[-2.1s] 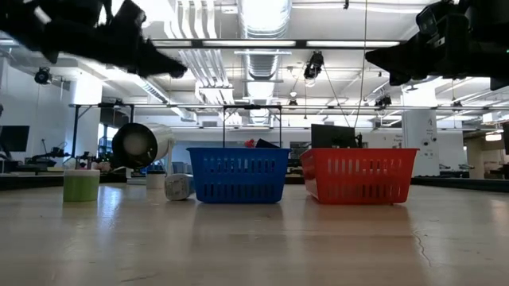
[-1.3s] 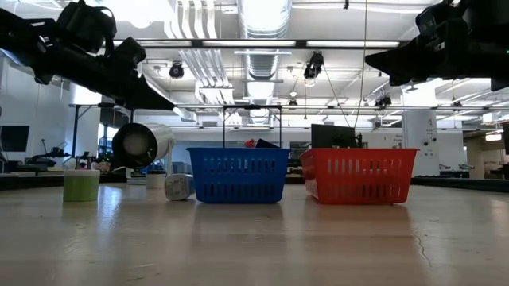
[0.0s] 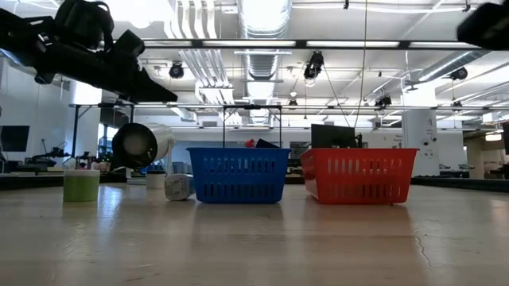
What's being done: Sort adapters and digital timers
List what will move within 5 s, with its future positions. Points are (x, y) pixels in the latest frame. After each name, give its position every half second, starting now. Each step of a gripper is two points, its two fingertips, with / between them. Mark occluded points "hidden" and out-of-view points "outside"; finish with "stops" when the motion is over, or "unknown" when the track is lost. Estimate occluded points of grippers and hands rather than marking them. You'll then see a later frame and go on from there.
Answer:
white power adapter: hidden hidden hidden hidden hidden (388, 0) (407, 0) (420, 11) (410, 26) (396, 34) (374, 54)
robot's left gripper: (177, 100)/(177, 100) (180, 92)/(180, 92) (180, 93)/(179, 93) (179, 93)/(179, 93) (179, 93)/(179, 93) (179, 93)/(179, 93) (180, 90)/(180, 90) (181, 88)/(181, 88) stops
robot's right gripper: outside outside outside outside outside (411, 8)/(394, 17) outside/(390, 1) (406, 18)/(401, 23) (395, 36)/(392, 40) (384, 44)/(381, 47) (357, 60)/(357, 62)

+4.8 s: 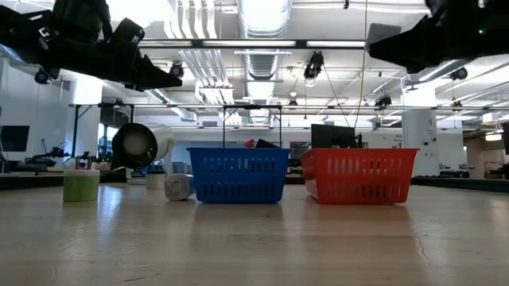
white power adapter: (383, 40) (359, 75) (334, 110) (326, 138) (328, 145) hidden hidden hidden hidden hidden hidden
robot's right gripper: (370, 49)/(369, 52) (335, 91)/(334, 90) (321, 144)/(318, 140) (334, 155)/(330, 151) (336, 157)/(329, 151) (331, 95)/(328, 93) (366, 34)/(364, 39) (407, 10)/(406, 10) (415, 19)/(415, 19) (414, 33)/(414, 33) (406, 57)/(406, 57)

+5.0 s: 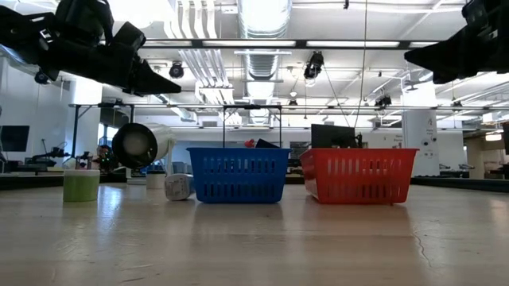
robot's right gripper: (406, 57)/(406, 57) (402, 64)/(402, 64) (402, 64)/(402, 64) (393, 78)/(393, 78) (380, 71)/(380, 71) (404, 115)/(404, 115) (429, 94)/(429, 94) (490, 74)/(490, 74) outside outside outside

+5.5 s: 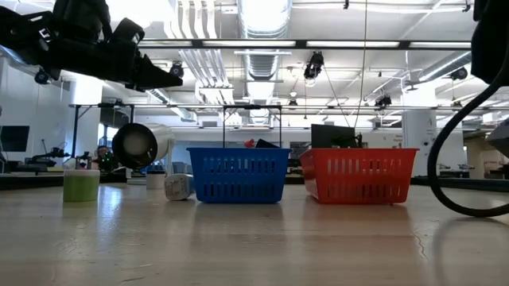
black digital timer: hidden hidden (454, 79) (360, 36) (312, 34) (294, 14) hidden hidden hidden (263, 0) (263, 0)
robot's left gripper: (182, 83)/(182, 83) (182, 84)/(182, 84) (182, 84)/(182, 84) (182, 84)/(182, 84) (182, 54)/(182, 54) (202, 9)/(199, 21) outside outside outside/(283, 7) outside/(273, 23) outside/(271, 20)
robot's right gripper: outside outside outside/(506, 129) (353, 29)/(345, 37) (308, 43)/(302, 51) (294, 8)/(286, 20) outside outside outside outside outside

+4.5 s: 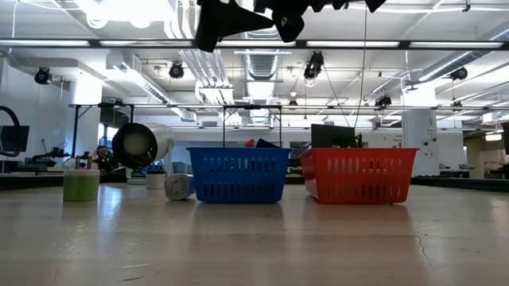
black digital timer: (263, 0) (263, 0) hidden hidden hidden (169, 2) (153, 12) (139, 27) (162, 35) (215, 94) (238, 133)
robot's left gripper: outside/(273, 23) outside/(271, 20) outside/(271, 15) outside outside (201, 10)/(189, 20) (174, 22)/(158, 24) (159, 41)/(141, 41) (186, 42)/(172, 41) (247, 108)/(233, 107) (242, 155)/(230, 152)
robot's right gripper: outside outside outside/(254, 2) outside/(267, 13) (314, 28)/(309, 40) (365, 51)/(356, 63) (393, 71)/(387, 74) (404, 61)/(404, 61) (400, 58)/(400, 58) stops

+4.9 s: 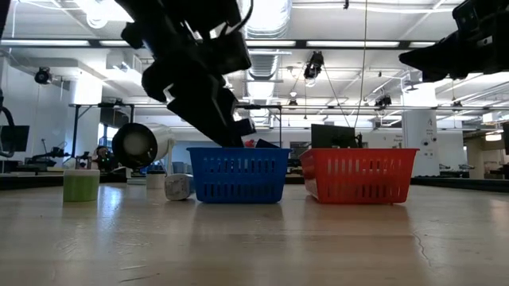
black digital timer: (238, 130) (237, 145) hidden hidden hidden hidden hidden hidden hidden hidden hidden
robot's left gripper: (242, 150)/(230, 149) (239, 167)/(224, 167) (241, 154)/(221, 153) (197, 32)/(182, 21) (142, 33)/(142, 32) (134, 64)/(133, 64) (136, 92)/(136, 92) (156, 128)/(156, 129) (225, 125)/(224, 124) (229, 149)/(227, 150) (228, 171)/(225, 176)
robot's right gripper: (400, 59)/(400, 59) (400, 60)/(400, 60) (400, 61)/(400, 61) (400, 59)/(400, 59) (398, 64)/(398, 64) (397, 67)/(397, 67) (394, 69)/(394, 69) (394, 70)/(394, 70) (394, 72)/(394, 72) (395, 79)/(395, 79) (395, 79)/(395, 79)

